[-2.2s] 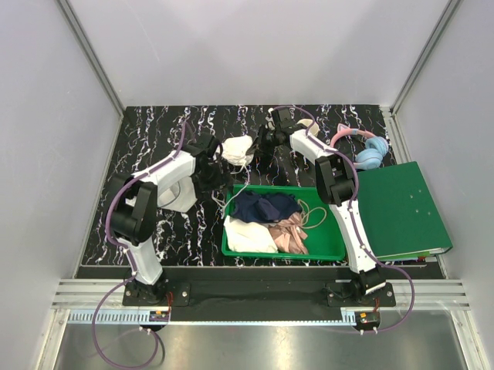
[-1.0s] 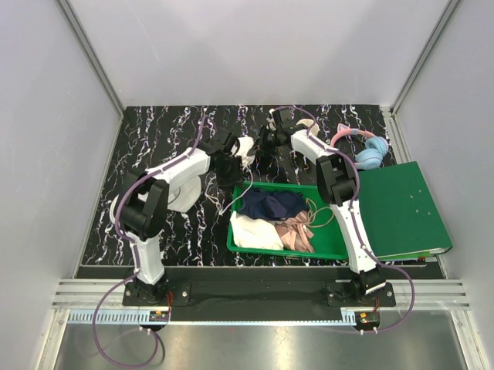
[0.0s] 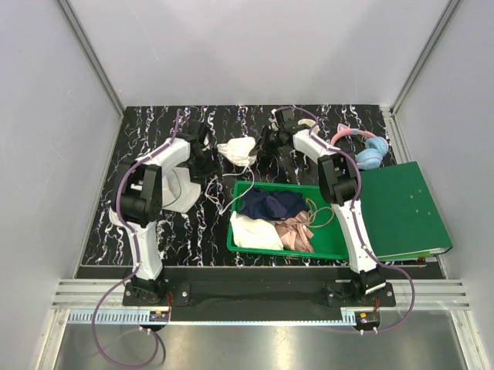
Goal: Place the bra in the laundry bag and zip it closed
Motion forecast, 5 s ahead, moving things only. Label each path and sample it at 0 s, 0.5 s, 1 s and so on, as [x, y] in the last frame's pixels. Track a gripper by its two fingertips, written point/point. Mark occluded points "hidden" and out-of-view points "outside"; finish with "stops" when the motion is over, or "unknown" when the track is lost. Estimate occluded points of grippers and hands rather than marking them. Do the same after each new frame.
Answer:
white bra: [237, 155] [237, 155] [237, 153] [238, 152] [239, 151] [239, 151] [237, 148] [239, 145] [240, 143] [240, 145] [238, 148]
robot's left gripper: [205, 183]/[221, 179] [214, 189]/[214, 189] [225, 152]/[225, 152] [240, 121]/[241, 121] [247, 104]/[248, 103] [250, 118]/[251, 117] [237, 138]/[247, 132] [222, 155]/[236, 148] [229, 173]/[240, 166] [230, 171]/[235, 168] [227, 158]/[227, 158]
robot's right gripper: [251, 155]/[251, 156] [251, 155]/[251, 155] [251, 155]/[251, 156] [252, 155]/[252, 155] [252, 155]/[252, 155] [252, 155]/[252, 155] [251, 151]/[251, 151] [248, 143]/[249, 143] [249, 146]/[249, 146] [249, 146]/[249, 147] [250, 154]/[251, 154]

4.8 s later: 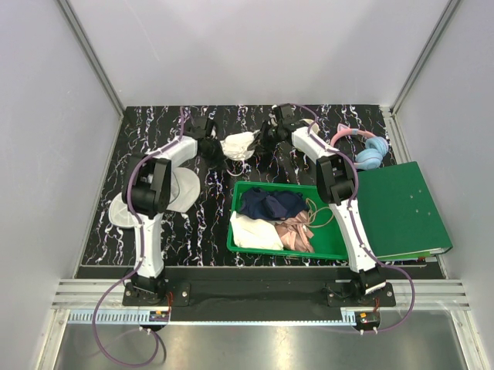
white bra: [239, 147] [238, 149] [237, 150] [235, 152] [235, 153] [234, 153] [233, 155] [229, 157] stops
robot's left gripper: [229, 168]/[229, 168] [234, 133]/[234, 133] [241, 148]/[241, 148] [239, 155]/[239, 155] [238, 157]/[238, 157] [239, 157]/[239, 157] [234, 159]/[240, 155] [223, 151]/[236, 143] [218, 148]/[227, 144] [222, 151]/[229, 147] [195, 161]/[208, 153]
robot's right gripper: [249, 150]/[250, 150] [250, 154]/[250, 154] [249, 155]/[250, 155] [249, 146]/[261, 152] [249, 125]/[259, 129] [252, 136]/[253, 136] [253, 142]/[253, 142] [252, 141]/[252, 141] [232, 143]/[232, 143] [234, 150]/[242, 154] [236, 146]/[254, 153]

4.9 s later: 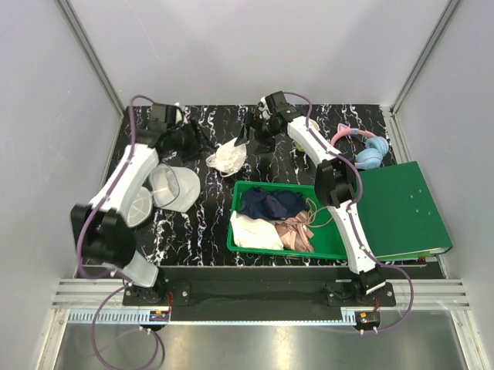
white bra: [228, 158] [228, 158] [231, 153] [240, 139] [233, 127] [200, 141] [192, 160] [200, 165] [206, 173] [203, 173] [203, 177]
white mesh laundry bag: [157, 197] [157, 197] [163, 193] [178, 183] [191, 176] [197, 173] [196, 173] [193, 172] [196, 176] [200, 179] [205, 180]
robot's left gripper: [203, 156]/[215, 149] [175, 192]/[190, 182] [174, 194]/[189, 185] [200, 166]/[201, 165] [175, 186]/[193, 171] [149, 216]/[161, 196] [158, 204]/[159, 201] [152, 190]/[152, 189] [168, 195]/[168, 195] [183, 203]/[183, 203] [186, 192]/[186, 192]
robot's right gripper: [236, 146]/[253, 154] [231, 151]/[248, 156] [229, 155]/[240, 159] [244, 149]/[244, 149] [258, 112]/[258, 112] [206, 139]/[206, 139] [202, 159]/[202, 159] [209, 159]/[209, 159] [218, 168]/[218, 168] [210, 162]/[210, 162] [209, 174]/[216, 172]

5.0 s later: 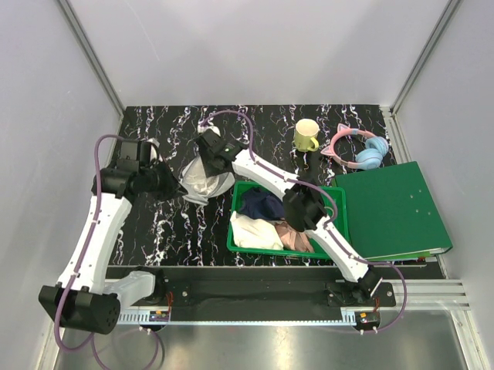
white mesh laundry bag: [205, 180] [205, 181] [208, 174] [209, 182] [210, 183] [206, 176] [203, 176] [201, 169] stops
robot's left gripper: [186, 192]/[186, 192] [183, 181]/[183, 181] [218, 152]/[226, 150] [171, 161]/[195, 153] [180, 189]/[201, 183] [195, 184]/[195, 184] [195, 177]/[195, 177] [194, 168]/[194, 168] [178, 167]/[191, 150] [196, 180]/[205, 177] [200, 172]/[207, 170]
robot's right gripper: [209, 174]/[216, 172] [202, 164]/[225, 158] [247, 170]/[268, 170] [239, 168]/[258, 170] [238, 170]/[256, 171] [227, 169]/[245, 172] [217, 162]/[232, 172] [214, 169]/[225, 178] [211, 164]/[211, 164] stops

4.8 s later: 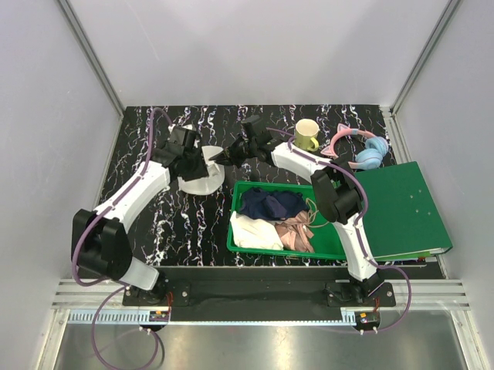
white bra: [201, 172] [202, 172] [203, 172] [204, 172] [205, 172] [207, 169] [211, 164] [209, 164] [208, 164] [209, 166] [205, 177]
white mesh laundry bag: [201, 170] [202, 170] [203, 170] [204, 170] [205, 170] [207, 167] [211, 163] [209, 163] [208, 163] [209, 165] [205, 176]
robot's left gripper: [200, 176]/[207, 174] [202, 169]/[203, 168] [181, 176]/[181, 176] [203, 172]/[204, 172] [210, 172]/[210, 172] [182, 184]/[182, 184] [211, 171]/[211, 171] [177, 178]/[193, 168] [167, 159]/[183, 149] [191, 156]/[195, 152] [192, 169]/[192, 169]
robot's right gripper: [212, 162]/[212, 162] [213, 163]/[213, 163] [208, 153]/[208, 153] [222, 151]/[241, 165] [206, 160]/[217, 170] [218, 154]/[218, 154] [228, 152]/[246, 165] [216, 142]/[233, 158] [207, 154]/[224, 169] [206, 155]/[223, 170] [207, 167]/[222, 182]

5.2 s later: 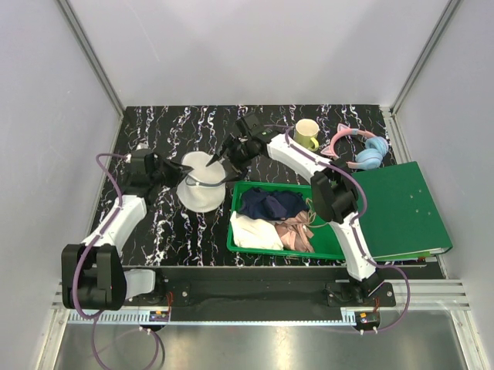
white bra: [201, 183] [203, 180] [202, 179] [197, 178] [201, 179] [210, 175] [213, 175] [213, 174] [212, 172] stops
white mesh laundry bag: [201, 182] [203, 180] [202, 178] [197, 177] [201, 178] [210, 174] [213, 173] [213, 173] [212, 171] stops
robot's left gripper: [191, 168]/[191, 168] [188, 166]/[188, 166] [189, 165]/[189, 165] [188, 165]/[188, 165] [190, 165]/[190, 165] [185, 177]/[195, 167] [202, 181]/[210, 178] [203, 173]/[207, 172] [186, 177]/[186, 177] [198, 175]/[209, 174] [202, 170]/[211, 170]
robot's right gripper: [208, 167]/[222, 181] [208, 160]/[221, 176] [211, 169]/[221, 181] [214, 175]/[215, 175] [214, 175]/[222, 185] [221, 167]/[221, 167] [222, 165]/[222, 165] [222, 166]/[222, 166] [221, 164]/[221, 164] [222, 161]/[222, 161] [220, 159]/[220, 159]

